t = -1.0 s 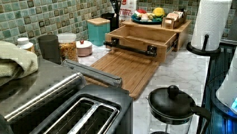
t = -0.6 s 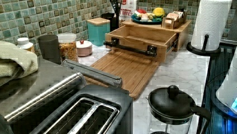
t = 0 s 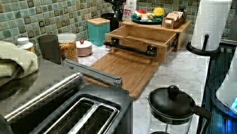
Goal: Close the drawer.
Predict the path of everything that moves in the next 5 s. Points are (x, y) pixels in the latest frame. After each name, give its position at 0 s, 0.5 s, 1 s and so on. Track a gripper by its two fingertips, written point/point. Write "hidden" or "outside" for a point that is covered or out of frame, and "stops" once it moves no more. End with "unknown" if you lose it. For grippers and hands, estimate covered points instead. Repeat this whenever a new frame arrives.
black robot gripper: (119, 21)/(121, 21) (113, 19)/(114, 19) (101, 35)/(102, 35) (109, 55)/(111, 55) (114, 59)/(116, 59) (118, 59)/(120, 59) (123, 59)/(124, 59) stops

